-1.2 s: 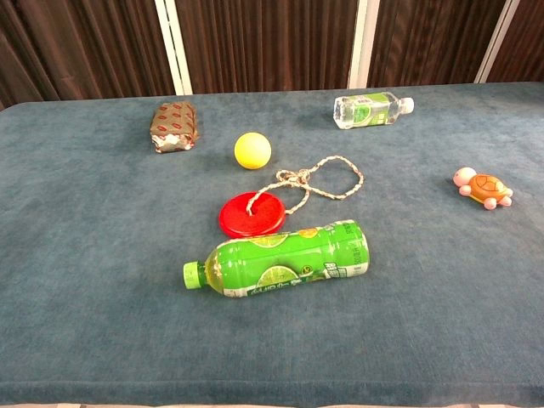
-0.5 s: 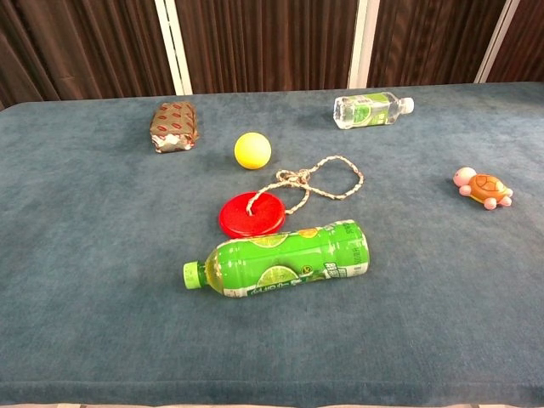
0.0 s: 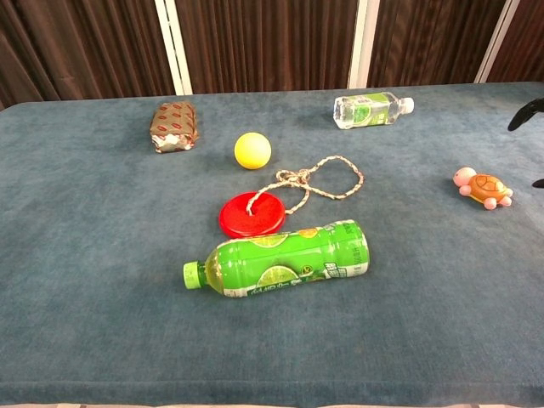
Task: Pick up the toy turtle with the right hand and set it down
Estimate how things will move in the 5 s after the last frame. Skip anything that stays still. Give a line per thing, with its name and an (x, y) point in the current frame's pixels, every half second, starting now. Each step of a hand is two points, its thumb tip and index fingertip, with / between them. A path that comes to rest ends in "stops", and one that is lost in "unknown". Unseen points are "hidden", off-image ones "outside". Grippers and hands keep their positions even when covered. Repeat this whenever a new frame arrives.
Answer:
pink and orange toy turtle: (484, 188) (484, 188) (496, 196) (519, 201) (527, 189) (501, 178) (502, 178) (501, 178) (503, 180) (506, 178) (502, 181)
black and silver robot hand: (533, 184)/(510, 129) (491, 205)/(476, 162) (482, 212)/(488, 181) (483, 205)/(512, 184) (491, 188)/(519, 173) (513, 203)/(499, 152) (536, 201)/(528, 138) (526, 195)/(519, 142) (508, 195)/(502, 161) (507, 193)/(509, 170) (505, 195)/(505, 173)

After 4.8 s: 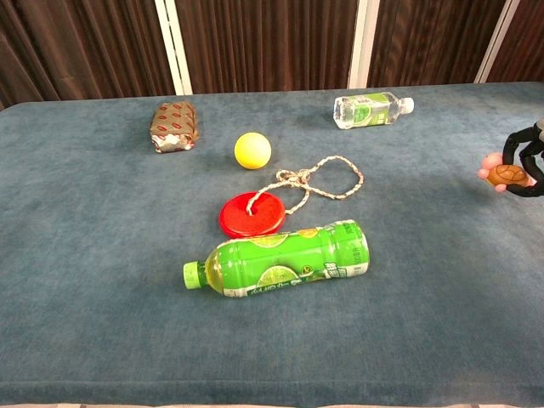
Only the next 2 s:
pink and orange toy turtle: (505, 173) (488, 185) (468, 184) stops
black and silver robot hand: (507, 188)/(507, 166) (510, 209)/(502, 173) (518, 224)/(499, 168) outside outside

